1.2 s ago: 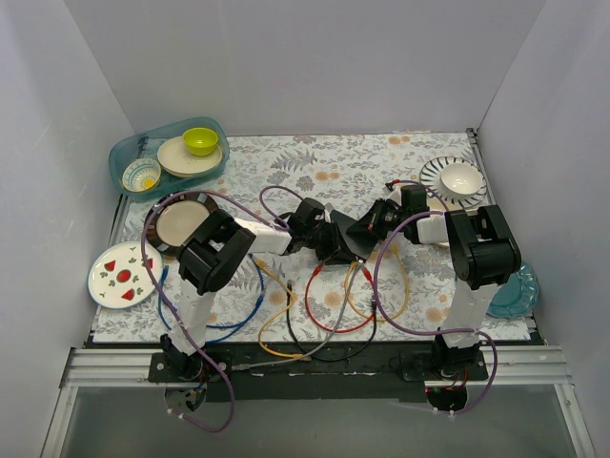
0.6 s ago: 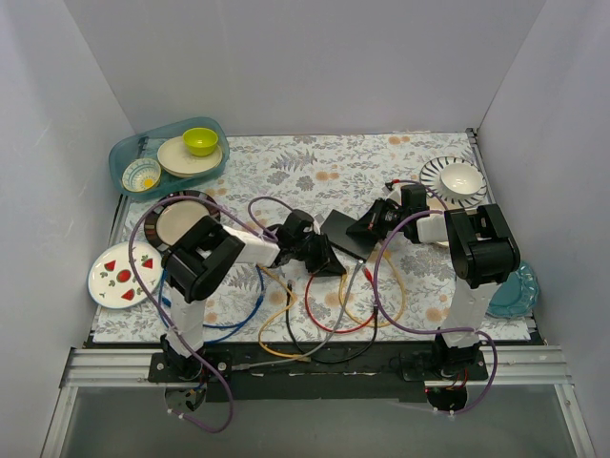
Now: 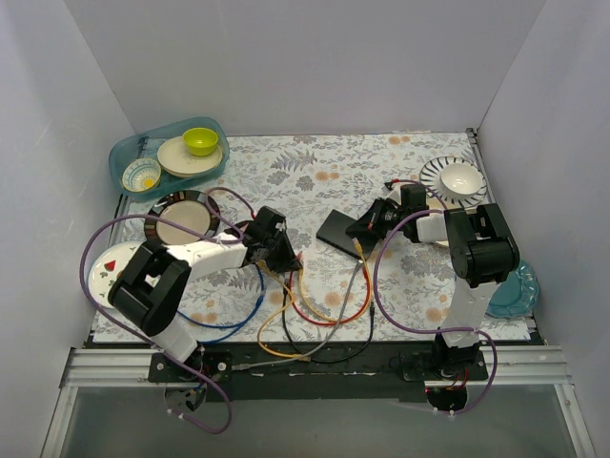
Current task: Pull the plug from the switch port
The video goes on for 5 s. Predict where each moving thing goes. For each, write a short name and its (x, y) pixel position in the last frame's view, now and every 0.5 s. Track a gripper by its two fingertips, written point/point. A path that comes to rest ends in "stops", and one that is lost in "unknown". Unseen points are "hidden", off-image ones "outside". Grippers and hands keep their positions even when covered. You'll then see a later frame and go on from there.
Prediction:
red cable: (330, 297) (321, 276) stops
yellow cable: (335, 286) (322, 277) (332, 270) stops
robot's left gripper: (298, 267)/(301, 266) (267, 247)/(270, 245) (263, 203)/(274, 194) (337, 257)/(347, 253) (350, 266)/(359, 262) (356, 264)/(364, 259) (356, 262)/(362, 258) (356, 262)/(361, 260) (357, 262)/(361, 260) (354, 269)/(357, 268) (334, 282)/(336, 280)

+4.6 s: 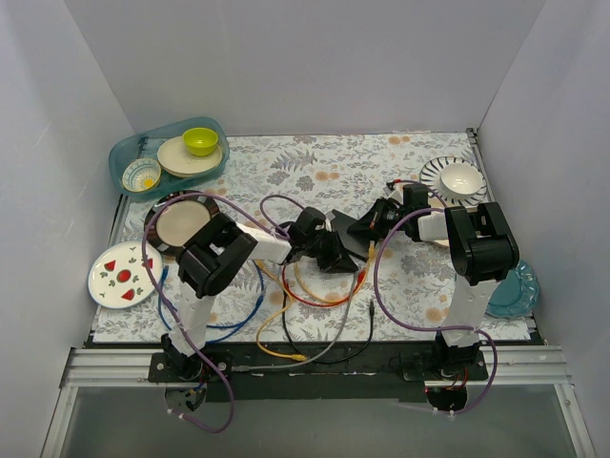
black network switch: (349, 235) (349, 235) (349, 235) (349, 235) (349, 235) (349, 235) (349, 235) (349, 235) (347, 234) (340, 231) (322, 222)
red cable: (320, 278) (320, 279) (299, 276) (294, 278) (308, 311) (298, 328) stops
yellow cable: (333, 272) (333, 272) (302, 274) (298, 277) (315, 311) (312, 327) stops
yellow cable: (276, 312) (275, 312) (256, 317) (247, 317) stops
black cable: (327, 332) (327, 332) (317, 328) (312, 328) (316, 331) (313, 337) stops
robot's left gripper: (354, 271)/(356, 270) (321, 285)/(322, 284) (271, 281)/(273, 279) (298, 265)/(304, 263) (334, 313)/(339, 313) (294, 324)/(304, 322) (243, 301)/(278, 289) (269, 252)/(296, 237) (288, 218)/(298, 210) (308, 229)/(311, 226) (289, 222)/(292, 219)
robot's right gripper: (349, 229)/(349, 229) (350, 229)/(350, 229) (361, 226)/(363, 228) (363, 221)/(365, 222) (364, 256)/(365, 256) (367, 263)/(368, 263) (374, 260)/(377, 261) (388, 251)/(388, 251) (381, 255)/(381, 255) (368, 237)/(368, 237) (348, 221)/(348, 221)

